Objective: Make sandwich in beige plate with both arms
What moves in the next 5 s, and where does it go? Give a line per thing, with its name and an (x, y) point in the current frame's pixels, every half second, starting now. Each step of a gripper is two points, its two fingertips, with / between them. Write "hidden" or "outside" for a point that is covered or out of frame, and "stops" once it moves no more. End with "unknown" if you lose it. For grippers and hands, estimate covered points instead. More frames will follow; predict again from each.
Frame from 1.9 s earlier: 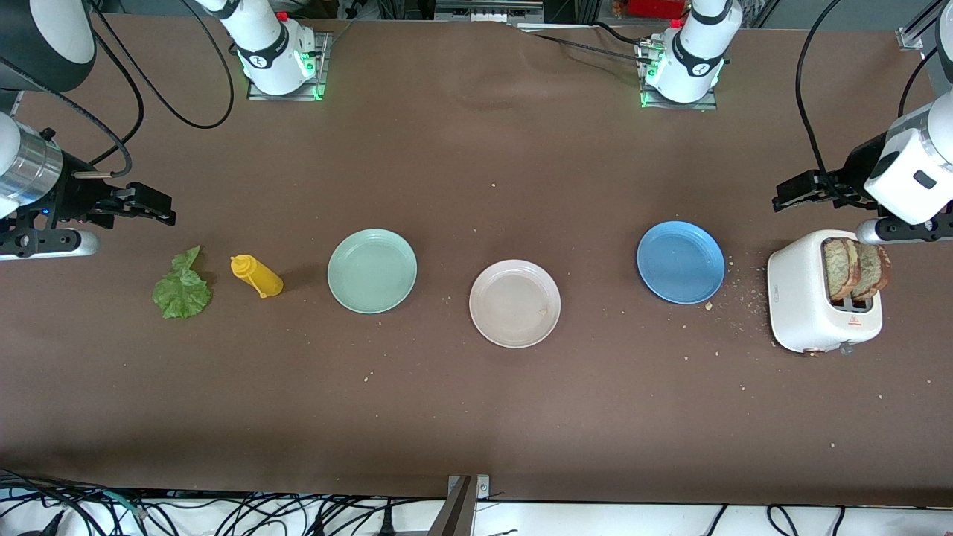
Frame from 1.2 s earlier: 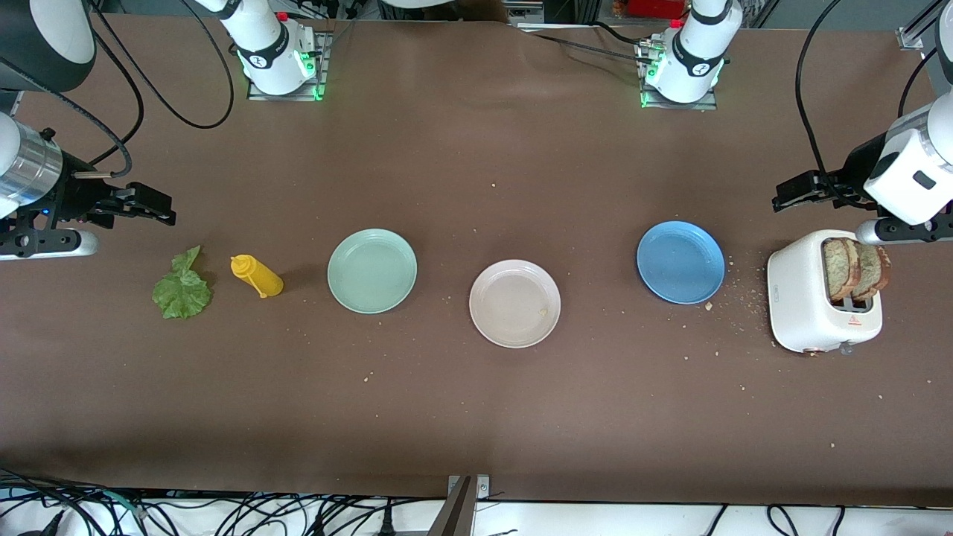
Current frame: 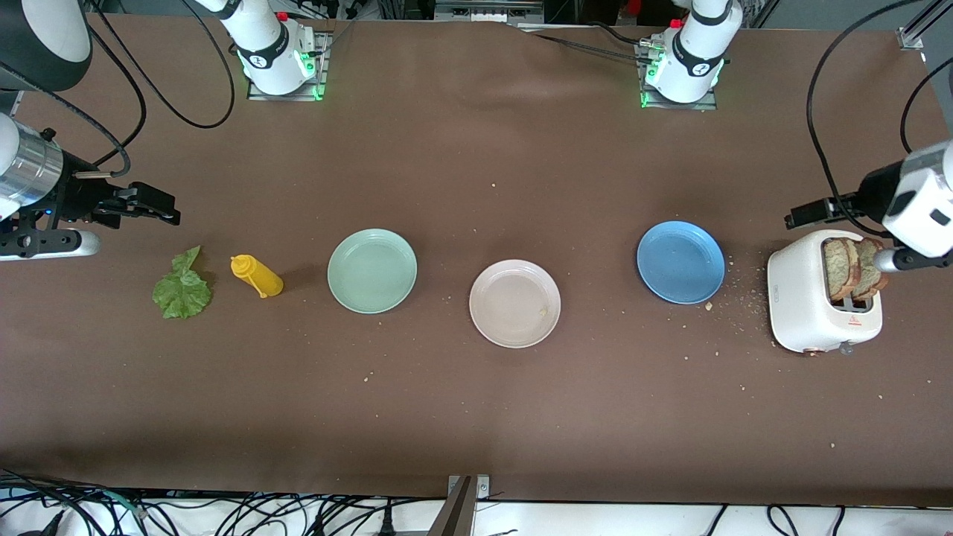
bread slice: (840, 270) (840, 270) (840, 270) (839, 270) (840, 268) (843, 266) (799, 261) (735, 256) (672, 251) (575, 267) (518, 286)
robot's left gripper: (786, 221)/(837, 214) (790, 238)/(839, 231) (807, 263)/(854, 259) (821, 267)/(869, 265) (818, 273)/(850, 272) (843, 264)/(850, 264) (877, 256)/(883, 256) (855, 243)/(861, 243) (702, 251)/(705, 252) (560, 262)/(563, 263) (525, 286)/(528, 286)
robot's right gripper: (120, 223)/(175, 220) (121, 223)/(176, 220) (121, 223)/(176, 220) (121, 223)/(176, 220) (121, 223)/(176, 220) (121, 223)/(176, 220) (122, 223)/(176, 220) (119, 224)/(174, 216) (110, 231)/(162, 215) (135, 247)/(169, 215) (145, 257)/(165, 218)

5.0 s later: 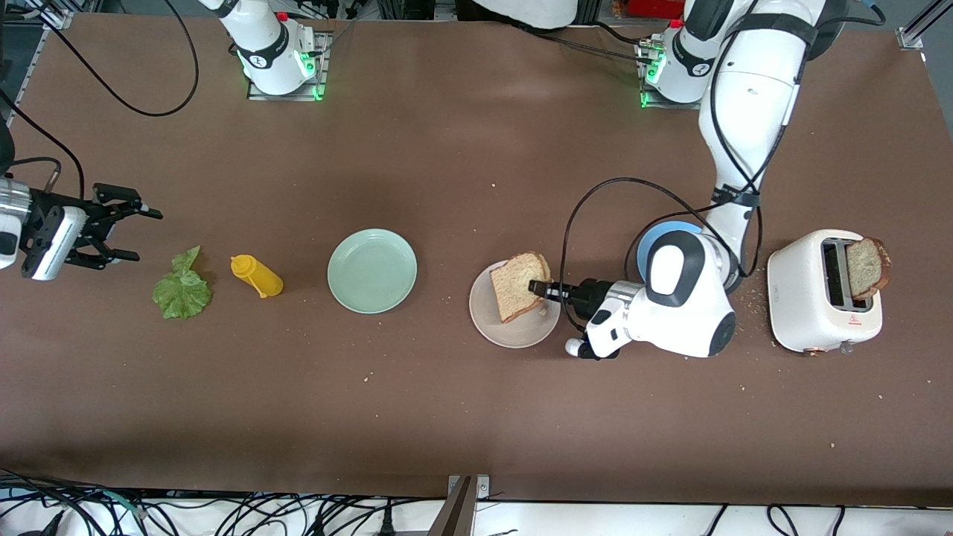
bread slice: (520, 286) (505, 290) (501, 297) (513, 304) stops
yellow mustard bottle: (258, 275) (258, 275) (258, 275) (258, 275) (258, 275) (258, 275) (258, 284) (265, 296) (287, 310) (325, 321) (385, 316)
robot's left gripper: (528, 284)/(531, 285) (513, 288)/(516, 288) (510, 296)/(513, 296) (531, 314)/(549, 317) (608, 322)/(645, 320) (728, 307)/(773, 300) (808, 278)/(861, 266) (823, 274)/(879, 262) (825, 274)/(881, 261) (834, 269)/(889, 256) (867, 248)/(920, 241)
robot's right gripper: (141, 256)/(162, 217) (197, 273)/(209, 232) (219, 284)/(229, 244) (238, 287)/(247, 249) (245, 295)/(254, 256) (254, 298)/(262, 261) (260, 294)/(264, 278) (266, 302)/(268, 293) (287, 313)/(288, 309) (313, 320)/(315, 316) (361, 309)/(363, 306)

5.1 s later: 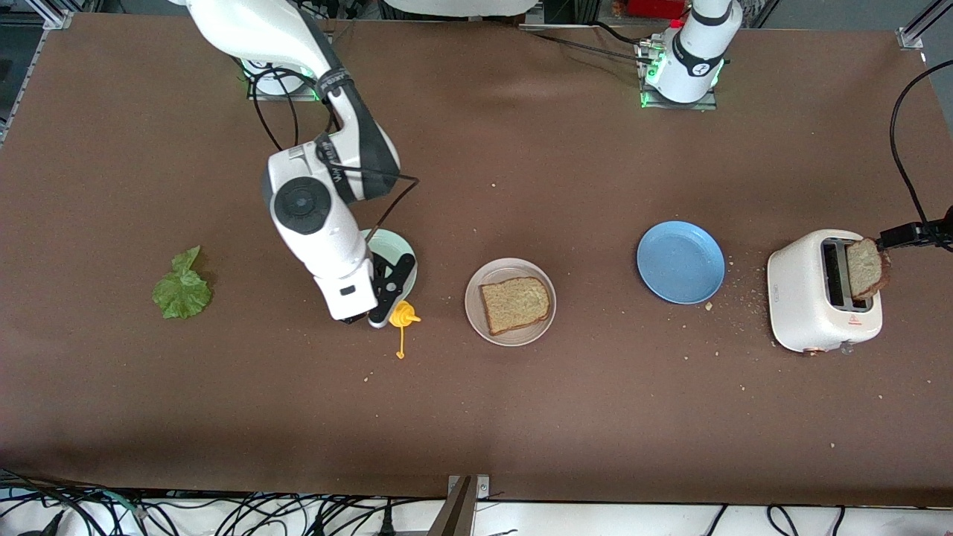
yellow mustard bottle: (401, 314) (411, 298) (428, 287) (431, 289) (418, 299) (366, 316) (294, 317) (256, 286) (255, 264) stops
robot's right gripper: (370, 308)/(372, 304) (401, 302)/(402, 299) (416, 289)/(416, 285) (427, 286)/(427, 283) (418, 295)/(418, 292) (355, 317)/(356, 313) (280, 318)/(282, 314) (259, 288)/(259, 284) (260, 266)/(260, 262) (264, 266)/(264, 262) (268, 268)/(268, 265)

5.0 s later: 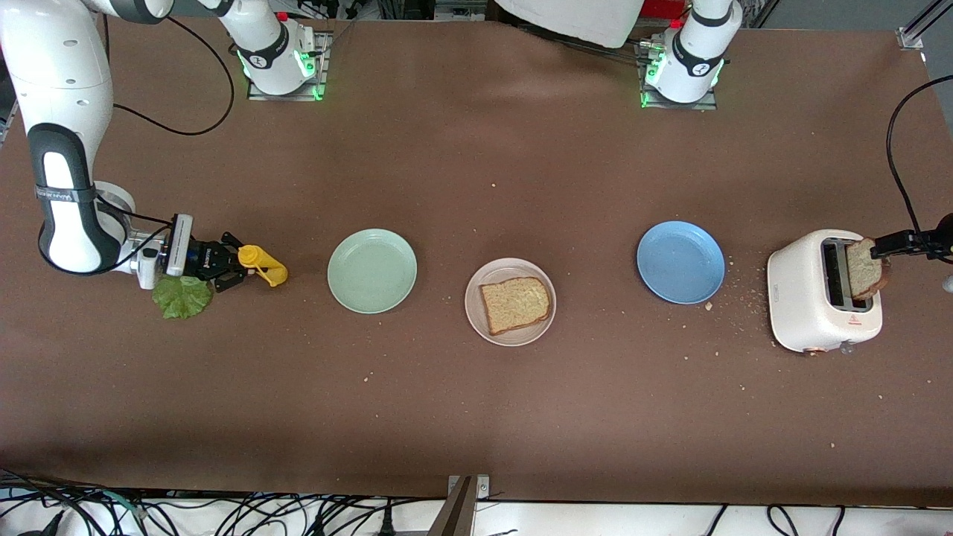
robot's right gripper: (268, 268)/(268, 265) (263, 282)/(267, 254) (240, 285)/(246, 248) (178, 294)/(184, 254) (99, 288)/(117, 249) (33, 260)/(79, 236) (88, 270)/(136, 261) (132, 273)/(175, 271) (149, 269)/(189, 267) (151, 277)/(192, 273) (160, 283)/(191, 276)

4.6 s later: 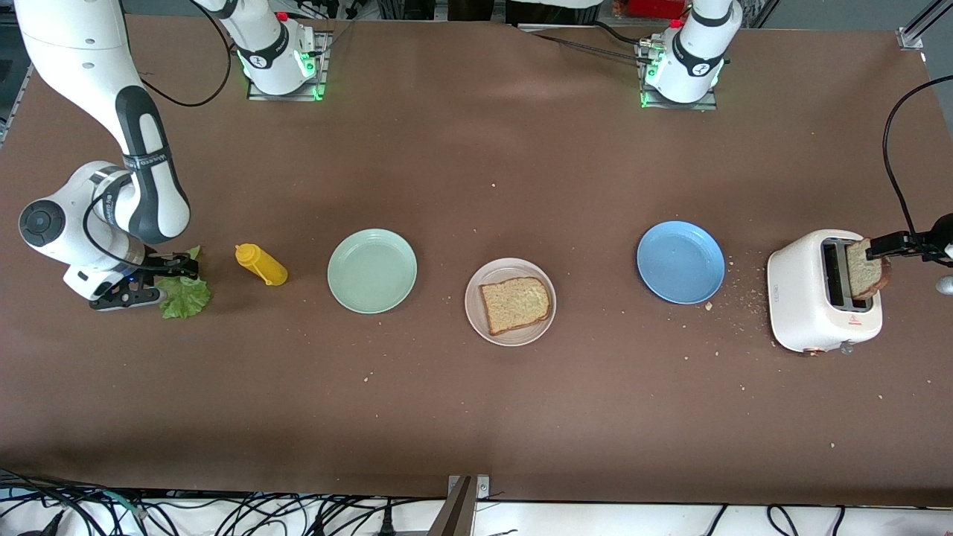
bread slice: (867, 270) (867, 270) (867, 270) (867, 270) (867, 270) (867, 270) (867, 270) (869, 270) (872, 271) (898, 255) (863, 254)
green lettuce leaf: (182, 289) (178, 283) (170, 283) (161, 289) (215, 283) (284, 274) (353, 264) (419, 276) (483, 295) (504, 301) (506, 303)
robot's left gripper: (869, 255)/(921, 256) (869, 255)/(921, 256) (869, 255)/(921, 256) (868, 255)/(920, 256) (868, 255)/(920, 256) (868, 255)/(919, 256) (857, 261)/(907, 262) (854, 263)/(879, 264) (867, 263)/(873, 263) (911, 250)/(916, 250) (885, 234)/(890, 234)
robot's right gripper: (152, 281)/(192, 275) (165, 283)/(187, 277) (173, 282)/(178, 280) (166, 292)/(170, 291) (142, 280)/(146, 278) (217, 267)/(221, 267) (339, 261)/(343, 263) (448, 277)/(451, 280) (499, 303)/(501, 306) (507, 302)/(509, 305) (510, 297)/(513, 302)

